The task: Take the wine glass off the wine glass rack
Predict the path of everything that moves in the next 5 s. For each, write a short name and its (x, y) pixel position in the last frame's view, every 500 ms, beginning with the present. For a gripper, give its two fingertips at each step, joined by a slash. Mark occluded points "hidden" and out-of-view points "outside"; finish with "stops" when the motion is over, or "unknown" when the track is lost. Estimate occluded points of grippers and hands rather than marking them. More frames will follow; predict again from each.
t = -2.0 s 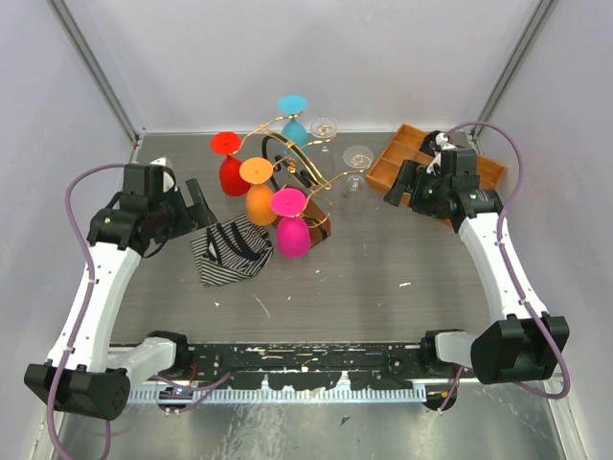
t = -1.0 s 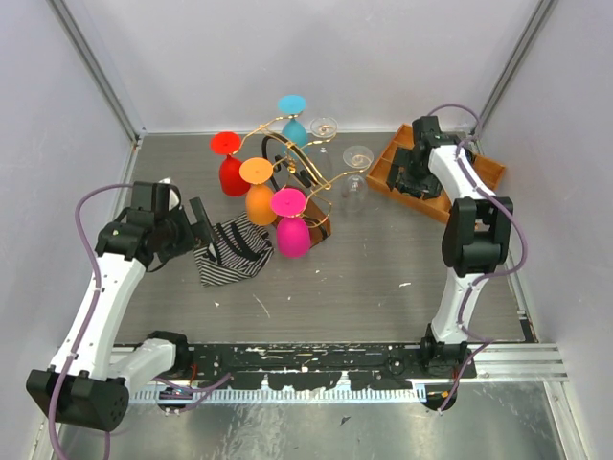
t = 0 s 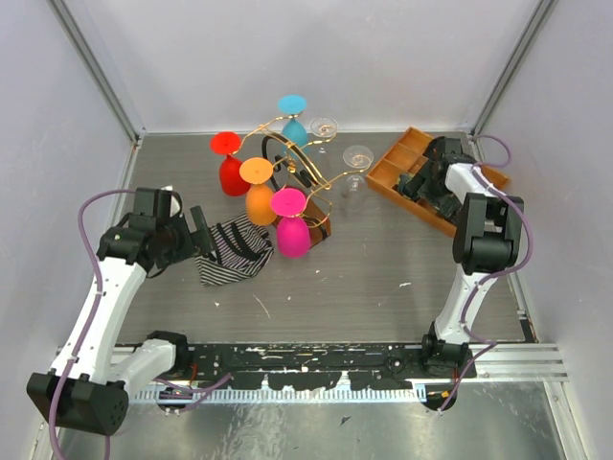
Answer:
orange wooden compartment tray: (439, 183) (423, 198) (424, 199) (424, 199) (424, 199) (424, 199) (435, 197) (450, 188) stops
black and white striped cloth: (232, 250) (232, 250) (232, 250) (232, 250) (232, 250) (232, 250) (232, 250) (232, 250) (232, 250) (230, 250) (212, 253)
robot's left gripper: (182, 257)/(214, 246) (180, 259)/(212, 249) (180, 259)/(212, 249) (180, 260)/(212, 249) (181, 260)/(213, 249) (181, 261)/(213, 249) (181, 261)/(213, 250) (182, 262)/(214, 250) (197, 262)/(225, 246) (216, 254)/(242, 237) (193, 261)/(216, 241)
robot's right gripper: (410, 200)/(435, 218) (386, 198)/(412, 214) (406, 189)/(437, 196) (401, 188)/(431, 193) (403, 187)/(435, 191) (394, 206)/(424, 209) (408, 199)/(432, 215) (423, 174)/(445, 193) (425, 110)/(454, 130) (421, 112)/(454, 127) (419, 118)/(453, 132)

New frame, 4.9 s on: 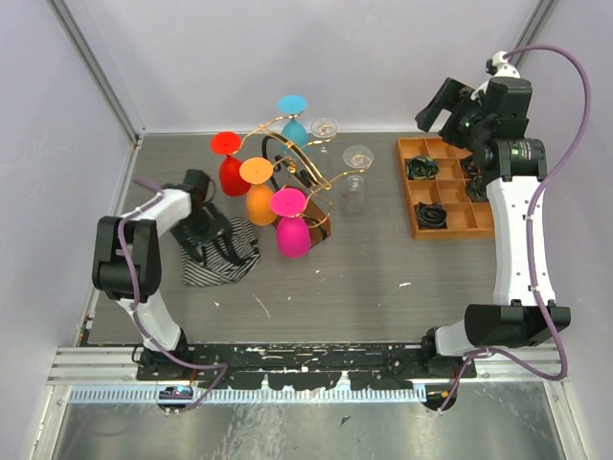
black and white striped cloth: (218, 252) (156, 262) (150, 263) (143, 263) (128, 266) stops
robot's left gripper: (203, 259)/(227, 241) (134, 274)/(147, 247) (130, 255)/(143, 227) (166, 268)/(184, 243) (136, 273)/(151, 246) (154, 241)/(170, 212) (173, 242)/(191, 215) (176, 246)/(194, 218) (179, 249)/(196, 222) stops
robot's right gripper: (419, 117)/(453, 132) (418, 122)/(451, 136) (403, 126)/(435, 137) (397, 128)/(429, 138) (349, 136)/(381, 139) (358, 145)/(379, 147) (365, 147)/(382, 151) (360, 150)/(377, 154) (318, 135)/(339, 131) (297, 170)/(319, 162) (287, 168)/(310, 165)

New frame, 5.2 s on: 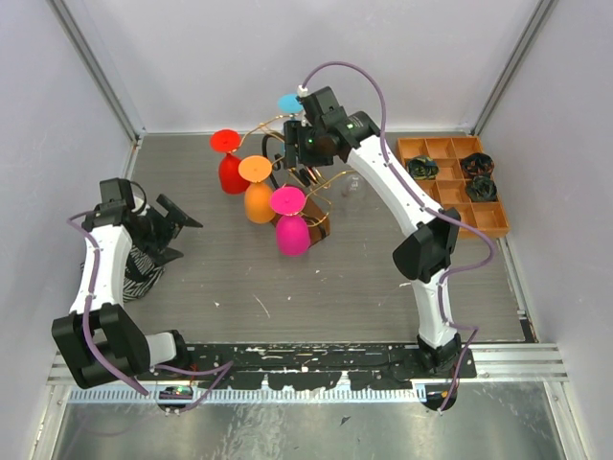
red wine glass: (230, 162) (235, 148) (246, 128) stops
orange wine glass: (258, 190) (255, 176) (257, 159) stops
pink wine glass: (291, 221) (281, 210) (271, 195) stops
blue wine glass: (293, 126) (303, 119) (317, 113) stops
robot's left gripper: (182, 253)/(200, 226) (183, 255)/(201, 228) (185, 256)/(202, 230) (185, 256)/(203, 230) (186, 256)/(203, 229) (185, 255)/(202, 228) (188, 261)/(205, 234) stops
robot's right gripper: (287, 166)/(309, 164) (285, 155)/(307, 155) (287, 141)/(309, 142) (285, 139)/(307, 139) (287, 122)/(309, 124) (348, 110)/(361, 114) (352, 145)/(366, 150) (353, 150)/(368, 155) (352, 147)/(360, 150) (351, 148)/(351, 148) (362, 149)/(363, 149)

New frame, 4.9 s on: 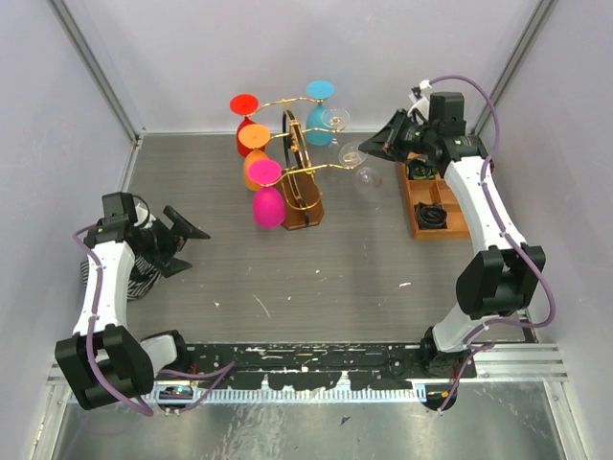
clear wine glass: (362, 171) (360, 181) (345, 166) (397, 133) (316, 141) (278, 167) (261, 181) (250, 188) (239, 196) (236, 196) (230, 198)
robot's left gripper: (191, 264)/(207, 237) (193, 265)/(209, 238) (193, 266)/(209, 238) (185, 251)/(203, 225) (179, 159)/(196, 137) (224, 160)/(243, 144) (226, 171)/(248, 159) (230, 172)/(251, 161) (234, 173)/(253, 163) (238, 171)/(252, 163) (229, 173)/(245, 164)
robot's right gripper: (362, 149)/(362, 149) (361, 158)/(361, 158) (348, 142)/(348, 143) (393, 111)/(393, 111) (307, 154)/(308, 153) (257, 226)/(257, 225) (237, 245)/(237, 245) (234, 247)/(234, 247) (229, 248)/(229, 247) (225, 247)/(225, 247) (225, 258)/(230, 215)

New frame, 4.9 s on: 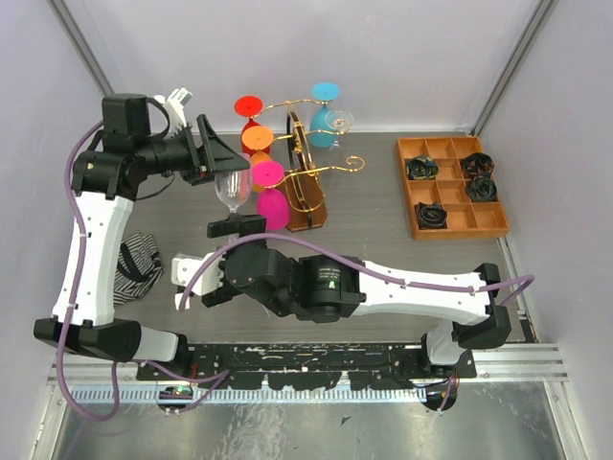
clear wine glass: (233, 198) (204, 196) (196, 171) (193, 172) stops
clear champagne flute: (337, 145) (337, 145) (337, 145) (337, 145) (337, 145) (337, 145) (337, 145) (337, 145) (337, 145) (346, 141) (349, 146)
robot's left gripper: (232, 173)/(247, 165) (190, 168)/(212, 158) (168, 162)/(193, 152) (169, 160)/(192, 151) (168, 161)/(194, 152) (161, 156)/(191, 144) (154, 131)/(184, 113) (163, 159)/(190, 140) (165, 165)/(192, 146) stops
robot's right gripper: (225, 259)/(229, 216) (266, 231)/(289, 186) (334, 196)/(377, 159) (340, 183)/(382, 152) (329, 174)/(368, 149) (362, 133)/(393, 130) (351, 118)/(366, 124) (345, 109)/(356, 115) (345, 114)/(354, 119) (344, 115)/(344, 115) (351, 120)/(351, 120)

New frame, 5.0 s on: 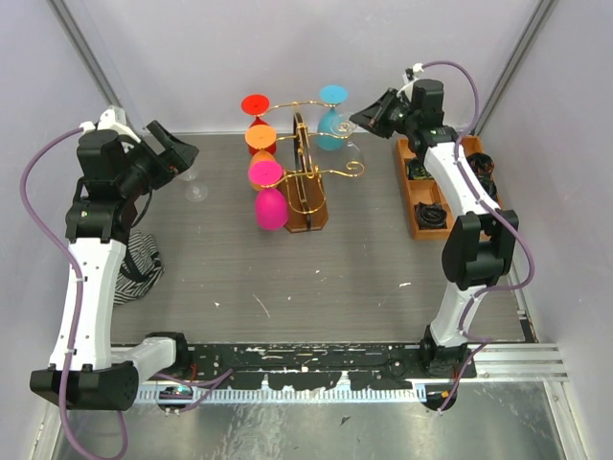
clear champagne flute: (350, 147) (351, 156) (356, 165) (351, 157) (346, 146) (342, 144) (292, 156) (261, 158) (246, 163) (234, 169) (222, 174)
red wine glass: (259, 127) (267, 126) (277, 125) stops
blue wine glass: (331, 119) (340, 124) (350, 129) (354, 131) stops
robot's left gripper: (168, 166)/(195, 148) (169, 168)/(196, 151) (170, 171)/(197, 153) (170, 171)/(197, 154) (171, 174)/(198, 156) (181, 171)/(207, 154) (195, 148)/(218, 134) (200, 144)/(222, 133) (206, 133)/(224, 127) (220, 137)/(236, 135) (228, 143)/(241, 143)
robot's right gripper: (351, 120)/(351, 120) (352, 125)/(352, 126) (359, 139)/(360, 139) (349, 128)/(349, 128) (379, 120)/(379, 120) (361, 130)/(362, 129) (257, 200)/(258, 200) (233, 216)/(233, 215) (219, 232)/(219, 231) (211, 234)/(211, 233) (207, 239)/(207, 238)

